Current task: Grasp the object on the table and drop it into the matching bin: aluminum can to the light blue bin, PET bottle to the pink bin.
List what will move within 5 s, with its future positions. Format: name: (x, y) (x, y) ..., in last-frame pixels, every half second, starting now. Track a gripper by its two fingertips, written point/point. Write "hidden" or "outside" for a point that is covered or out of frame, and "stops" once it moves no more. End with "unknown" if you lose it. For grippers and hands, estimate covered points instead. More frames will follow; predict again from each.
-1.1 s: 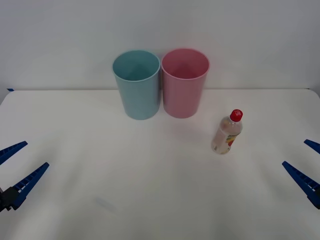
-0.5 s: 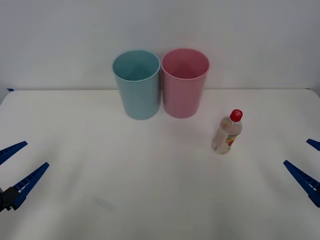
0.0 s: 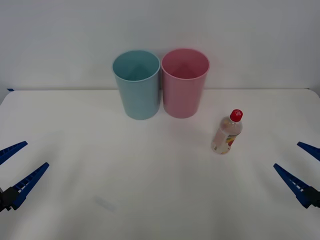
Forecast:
plastic bottle with red cap: (227, 133) (227, 133) (227, 133) (227, 133) (227, 133) (227, 133) (227, 133) (227, 129) (226, 125) (228, 113) (233, 89)
robot's right gripper: (277, 165)/(298, 145) (261, 166)/(285, 148) (244, 162)/(269, 146) (231, 156)/(255, 140) (221, 150)/(243, 135) (212, 142)/(234, 128) (211, 139)/(230, 127) (218, 134)/(223, 131) (217, 129)/(222, 126) (217, 115)/(222, 111) (221, 92)/(226, 88)

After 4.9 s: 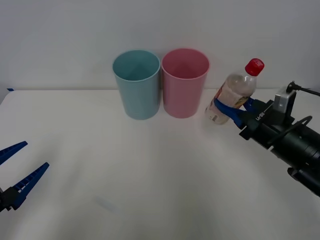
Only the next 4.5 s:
plastic bottle with red cap: (233, 93) (231, 61) (216, 46) (201, 34) (192, 26) (185, 57) (185, 80) stops
robot's right gripper: (220, 96)/(225, 92) (217, 67)/(222, 63) (199, 45)/(205, 41) (188, 34)/(193, 32) (182, 31)/(187, 29) (176, 34)/(193, 26) (180, 42)/(202, 30) (199, 69)/(220, 54) (224, 101)/(245, 84) (248, 129)/(271, 108)

